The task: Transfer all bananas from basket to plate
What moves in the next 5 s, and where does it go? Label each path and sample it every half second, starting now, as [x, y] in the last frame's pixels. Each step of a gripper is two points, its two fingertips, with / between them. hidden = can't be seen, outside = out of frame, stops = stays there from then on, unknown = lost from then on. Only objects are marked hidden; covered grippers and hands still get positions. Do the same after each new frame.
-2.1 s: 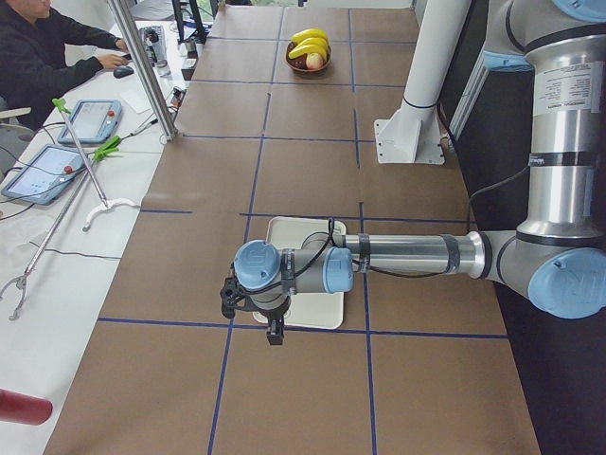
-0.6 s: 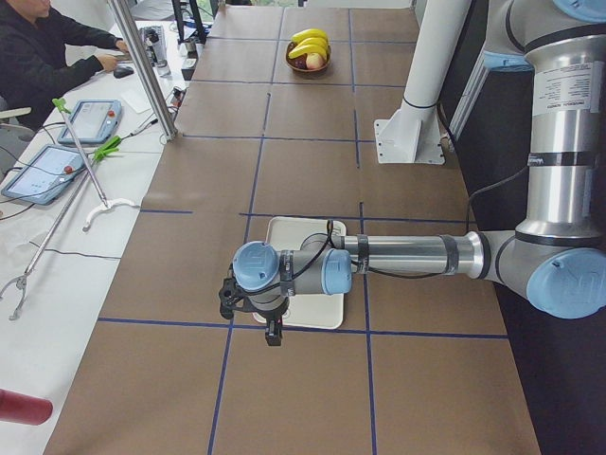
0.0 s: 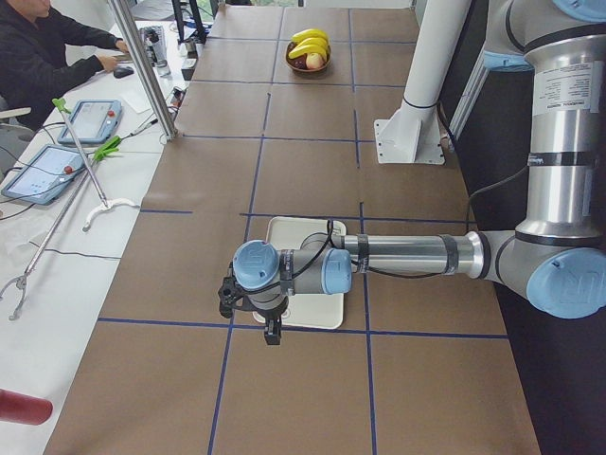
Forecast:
large yellow banana: [310, 35] [310, 35] [310, 35] [310, 35] [310, 35] [309, 35] [307, 36] [305, 31] [303, 24] [298, 18] [285, 12]
robot's left gripper: [277, 335]/[279, 300] [274, 332]/[278, 297] [273, 330]/[276, 295] [274, 332]/[278, 297] [275, 332]/[278, 297] [275, 331]/[278, 297] [275, 331]/[278, 296] [274, 330]/[278, 295] [272, 325]/[276, 290] stops
robot's right gripper: outside outside [308, 9]/[309, 4] [315, 24]/[314, 18] [318, 32]/[317, 25] [320, 34]/[319, 28] [321, 36]/[320, 31] [321, 34]/[320, 31] [313, 19]/[313, 17] [310, 12]/[310, 10] [304, 6]/[304, 5]

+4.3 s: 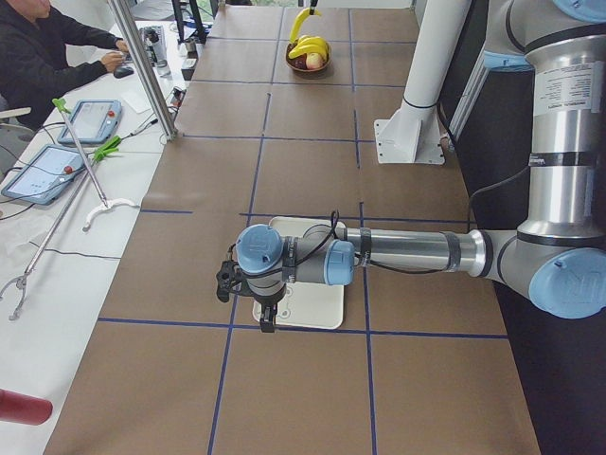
large yellow banana: [302, 20] [289, 14] [276, 9] [269, 18] [270, 43] [271, 68] [275, 76] [280, 84] [282, 88] stops
robot's left gripper: [272, 323]/[275, 289] [271, 323]/[275, 289] [259, 308]/[263, 275] [246, 267]/[248, 237] [237, 235]/[240, 207] [238, 185]/[236, 158] [258, 136]/[249, 111] [271, 109]/[259, 87] [278, 98]/[265, 77] [284, 98]/[272, 80] [279, 94]/[274, 87]
robot's right gripper: [311, 13]/[310, 11] [308, 8]/[308, 6] [288, 0]/outside [268, 11]/[271, 12] [272, 51]/[274, 54] [295, 77]/[296, 80] [299, 82]/[300, 85] stops

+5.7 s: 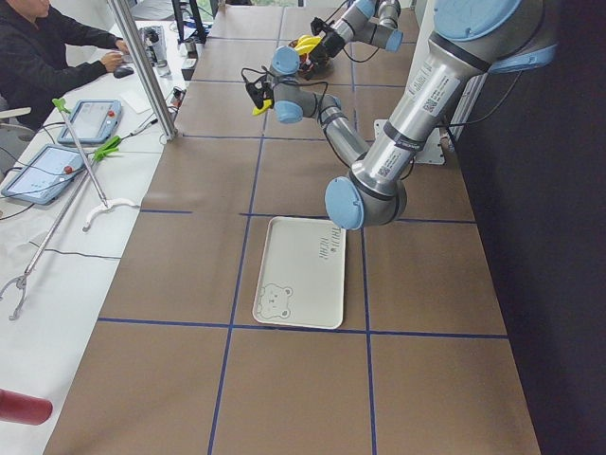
large yellow banana: [277, 103] [277, 155] [286, 225] [288, 258] [289, 277] [290, 292] stops
robot's left gripper: [271, 118]/[267, 111] [275, 182]/[273, 174] [280, 243]/[281, 234] [281, 281]/[282, 272] [280, 291]/[283, 267] [276, 274]/[277, 246] [271, 263]/[272, 234] stops
robot's right gripper: [299, 71]/[302, 76] [290, 65]/[291, 62] [282, 46]/[284, 41] [281, 34]/[281, 29] [283, 31]/[283, 25] [298, 29]/[295, 21] [313, 32]/[313, 26] [312, 38]/[313, 33] [312, 42]/[313, 37] stops

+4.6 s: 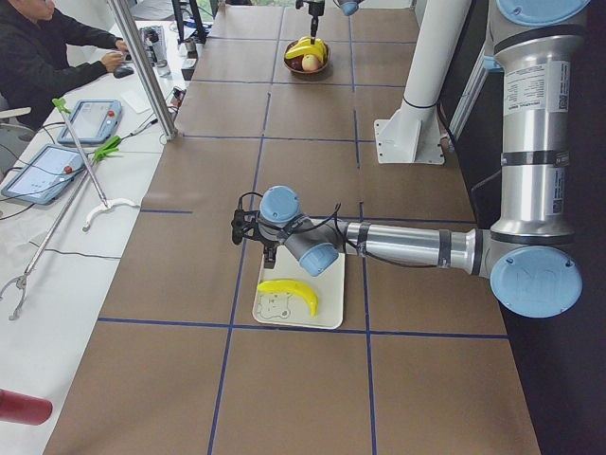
curved yellow banana: [308, 45] [304, 37] [301, 30] [290, 36] [272, 56] [279, 68] [285, 80] [286, 84] [286, 85] [286, 88] [285, 136]
robot's left gripper: [268, 261]/[270, 233] [268, 262]/[270, 233] [268, 261]/[270, 233] [261, 249]/[262, 221] [254, 190]/[249, 164] [265, 132]/[252, 109] [278, 104]/[265, 83] [287, 96]/[274, 76] [286, 94]/[276, 78] [282, 92]/[276, 82] [276, 98]/[271, 90]
robot's right gripper: [312, 43]/[313, 40] [313, 42]/[313, 39] [309, 27]/[309, 26] [292, 19]/[292, 19] [280, 52]/[282, 51] [289, 75]/[290, 74] [295, 82]/[296, 81] [299, 85]/[299, 84] [300, 85]/[300, 85] [301, 82]/[301, 81] [304, 74]/[303, 73]

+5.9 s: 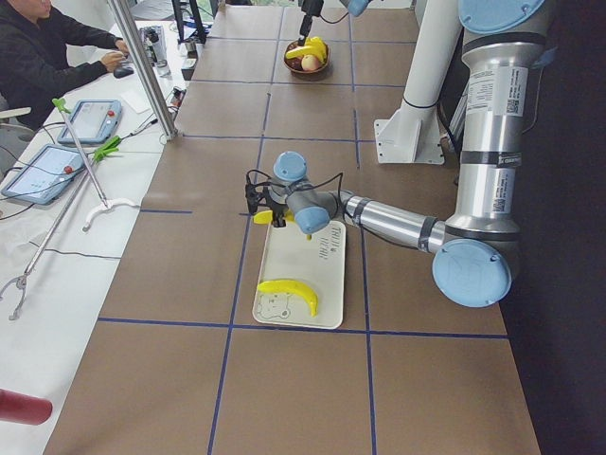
curved yellow banana: [283, 219] [286, 237] [289, 255] [291, 264] stops
curved yellow banana: [306, 52] [306, 52] [306, 52] [306, 52] [306, 52] [306, 52] [306, 51] [306, 38] [305, 52] [304, 67] [303, 81]
robot's left gripper: [273, 217]/[271, 208] [285, 256]/[283, 247] [288, 263]/[285, 239] [290, 244]/[288, 219] [287, 234]/[286, 209] [284, 232]/[284, 207] [284, 232]/[283, 207] [284, 232]/[283, 207] [278, 219]/[277, 194] [269, 165]/[263, 140] [276, 119]/[267, 95]
robot's right gripper: [299, 46]/[300, 46] [298, 45]/[300, 44] [300, 46]/[302, 44] [310, 46]/[309, 39] [314, 46]/[315, 37] [309, 54]/[311, 44] [309, 53]/[310, 48] [309, 39]/[309, 36] [294, 37]/[294, 36] [290, 64]/[291, 64] [302, 81]/[303, 81]

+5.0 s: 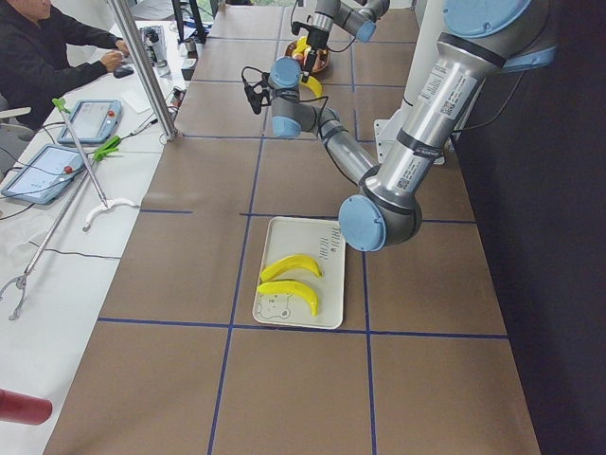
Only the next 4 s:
curved yellow banana: [303, 82] [301, 85] [299, 87] [299, 89] [299, 91] [298, 104] [299, 154] [300, 204] [300, 246]
robot's left gripper: [277, 116]/[267, 92] [283, 99]/[273, 76] [291, 96]/[282, 74] [291, 91]/[286, 80] [288, 90]/[285, 82] [281, 106]/[277, 98] [278, 183]/[275, 175] [288, 238]/[287, 230] [291, 248]/[287, 225]
robot's right gripper: [303, 82]/[303, 82] [307, 86]/[307, 86] [307, 86]/[307, 86] [307, 86]/[307, 86] [307, 83]/[307, 83] [307, 69]/[307, 71] [297, 46]/[299, 47] [297, 43]/[298, 41] [297, 41]/[298, 38]

